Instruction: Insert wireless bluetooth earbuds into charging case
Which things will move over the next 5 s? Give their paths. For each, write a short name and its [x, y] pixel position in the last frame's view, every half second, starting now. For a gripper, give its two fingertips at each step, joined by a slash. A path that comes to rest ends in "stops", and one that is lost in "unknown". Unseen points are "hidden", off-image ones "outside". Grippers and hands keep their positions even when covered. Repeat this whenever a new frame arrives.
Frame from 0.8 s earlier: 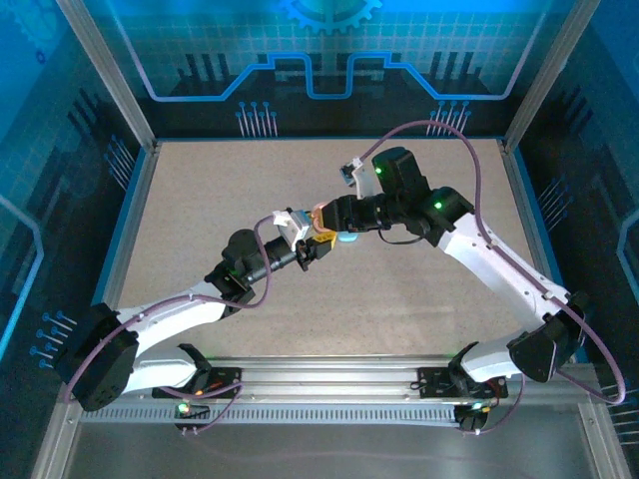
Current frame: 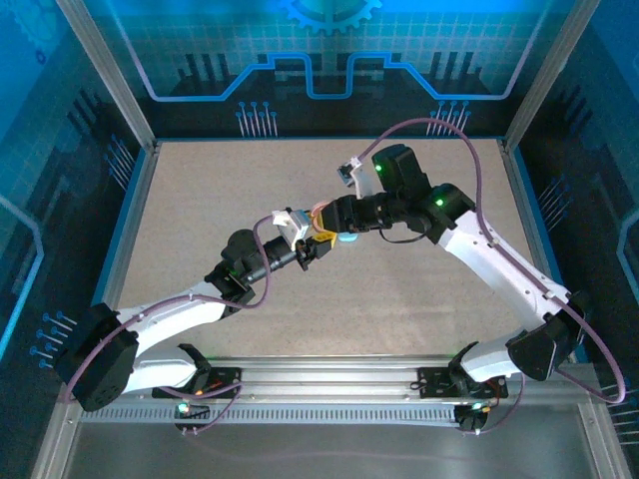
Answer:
pink earbud charging case: [326, 219] [326, 219] [328, 222] [328, 223] [327, 223] [326, 224] [334, 218] [357, 247] [346, 263] stops
robot's left gripper: [326, 214]/[335, 226] [326, 214]/[335, 226] [330, 219]/[338, 231] [329, 218]/[338, 231] [330, 218]/[338, 231] [329, 216]/[338, 230] [327, 217]/[340, 236] [301, 212]/[323, 234] [288, 210]/[315, 230] [281, 208]/[310, 227] [219, 209]/[258, 212]
robot's right gripper: [320, 220]/[328, 221] [331, 212]/[340, 212] [334, 185]/[349, 190] [331, 207]/[345, 212] [330, 224]/[339, 230] [332, 222]/[336, 226] [340, 215]/[342, 219] [367, 238]/[371, 243] [349, 258]/[355, 263] [358, 253]/[377, 265] [420, 215]/[454, 220]

